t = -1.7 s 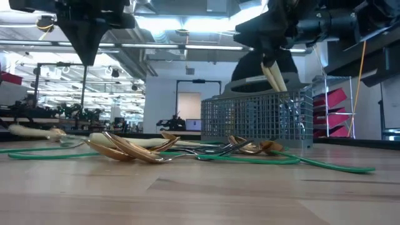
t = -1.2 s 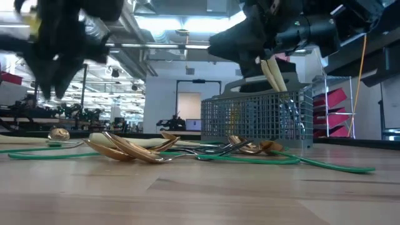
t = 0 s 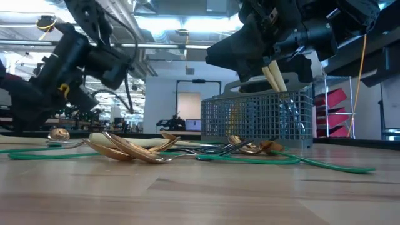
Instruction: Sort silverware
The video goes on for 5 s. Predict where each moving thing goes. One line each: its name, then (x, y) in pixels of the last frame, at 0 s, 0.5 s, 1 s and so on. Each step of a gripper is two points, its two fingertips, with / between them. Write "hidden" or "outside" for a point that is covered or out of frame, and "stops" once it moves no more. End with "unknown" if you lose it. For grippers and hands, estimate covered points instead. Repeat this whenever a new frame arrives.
robot's left gripper: (30, 130)/(15, 134) (9, 140)/outside (3, 142)/outside (14, 133)/(14, 133) (36, 129)/(35, 129) (99, 96)/(99, 96) (87, 118)/(90, 117) (66, 125)/(68, 126) (42, 138)/(39, 139) (41, 131)/(36, 131) (43, 133)/(39, 132)
robot's right gripper: (207, 54)/(206, 61) (207, 54)/(206, 60) (207, 54)/(206, 60) (207, 55)/(206, 61) (210, 55)/(207, 62) (212, 50)/(208, 57) (211, 46)/(208, 54) (214, 42)/(210, 50) stops

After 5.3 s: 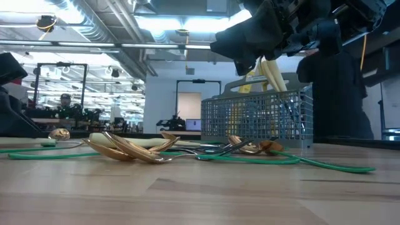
cream-handled knife: (33, 141) (37, 141) (39, 141) (44, 126) (55, 96) (75, 64) (130, 45) (192, 29) (234, 29) (256, 41) (264, 57)
robot's left gripper: (42, 135)/(38, 136) (43, 147)/(40, 148) (41, 147)/(40, 148) (44, 131)/(44, 130) (60, 97)/(61, 95) (85, 64)/(86, 62) (134, 48)/(135, 45) (178, 31)/(179, 29) (231, 26)/(232, 25) (240, 39)/(240, 40) (250, 39)/(249, 41)
robot's right gripper: (216, 40)/(211, 48) (215, 39)/(211, 46) (215, 39)/(211, 46) (213, 30)/(209, 38) outside outside outside outside outside outside outside

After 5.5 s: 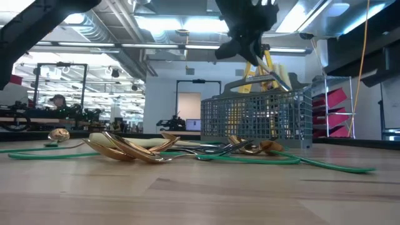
cream-handled knife: (271, 73) (273, 74) (273, 81) (278, 90) (282, 96) stops
robot's left gripper: (256, 61)/(254, 63) (260, 60)/(257, 63) (263, 59)/(257, 64) (271, 52)/(269, 57) (267, 57)/(266, 59) (262, 61)/(261, 61) (263, 39)/(263, 39) (274, 33)/(274, 33) (243, 48)/(243, 48) (205, 78)/(205, 78) (196, 91)/(196, 91)
robot's right gripper: outside outside outside outside outside outside outside outside outside (299, 81)/(289, 79) (283, 121)/(272, 118)

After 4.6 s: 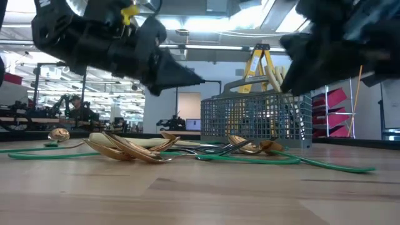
gold spoon with green handle: (274, 148) (274, 148) (274, 148) (275, 148) (273, 136) (258, 75) (248, 60) (239, 76) (231, 91) hidden hidden
gold spoon with green handle: (297, 157) (297, 157) (297, 157) (295, 157) (289, 156) stops
robot's left gripper: (199, 83)/(199, 83) (195, 92)/(195, 92) (194, 95)/(194, 95) (194, 96)/(194, 95) (193, 98)/(193, 98) (193, 98)/(193, 98) (190, 105)/(190, 104) (192, 102)/(192, 102) stops
robot's right gripper: (294, 96)/(285, 93) (284, 131)/(273, 128) (282, 145)/(275, 143) (279, 156)/(272, 154) (279, 157)/(278, 156) (272, 90)/(272, 90) (233, 33)/(233, 33) (232, 53)/(232, 53) (234, 81)/(234, 81) (238, 86)/(238, 86) (242, 86)/(240, 86)

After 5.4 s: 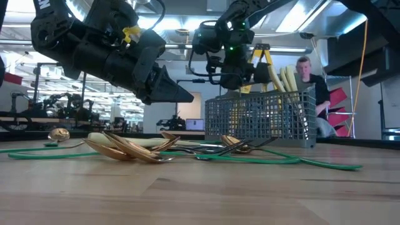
dark metal fork: (178, 148) (178, 148) (178, 148) (178, 148) (178, 148) (178, 148) (178, 148) (177, 147) (173, 137) (175, 92) (176, 47)
gold spoon with green handle: (287, 156) (287, 156) (287, 156) (287, 156) (287, 156) (287, 156) (287, 156) (287, 156) (290, 156) (297, 157) (303, 158)
cream-handled knife: (136, 142) (136, 142) (136, 142) (136, 142) (136, 142) (136, 142) (136, 142) (135, 142) (128, 142) stops
robot's left gripper: (192, 100)/(192, 100) (186, 111)/(186, 111) (174, 129)/(174, 129) (165, 139)/(165, 139) (164, 139)/(164, 139) (164, 139)/(163, 141) (157, 147)/(156, 149) (154, 150)/(154, 151) (158, 146)/(158, 146) (170, 107)/(170, 107) (191, 41)/(191, 40)
robot's right gripper: (240, 84)/(236, 83) (233, 70)/(228, 69) (255, 35)/(252, 31) (270, 27)/(268, 23) (272, 24)/(269, 21) (273, 25)/(270, 22) (273, 26)/(270, 22) (273, 26)/(270, 22) (278, 28)/(274, 26) (306, 33)/(303, 32) (313, 63)/(309, 65)

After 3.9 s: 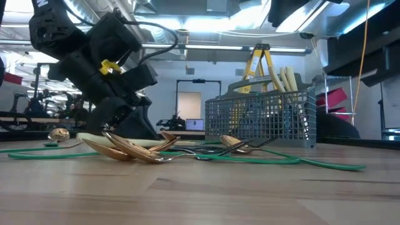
dark metal fork: (173, 146) (174, 101) (176, 56) (189, 41) (211, 47) (223, 51) (221, 64) (222, 70) stops
gold spoon with green handle: (289, 156) (295, 157) (302, 158) stops
robot's left gripper: (159, 147)/(159, 147) (166, 120)/(166, 120) (190, 53)/(190, 53) (189, 27)/(189, 27) (214, 34)/(214, 34) (222, 52)/(222, 52) (225, 60)/(225, 60) (224, 68)/(224, 68) stops
robot's right gripper: (274, 27)/(271, 23) (295, 24)/(292, 23) (316, 65)/(312, 66) (256, 16)/(255, 23) (241, 22)/(244, 24) (245, 42)/(245, 42) (246, 41)/(246, 41) (237, 60)/(238, 60) (229, 63)/(229, 63) (225, 58)/(225, 58) (224, 58)/(224, 58)

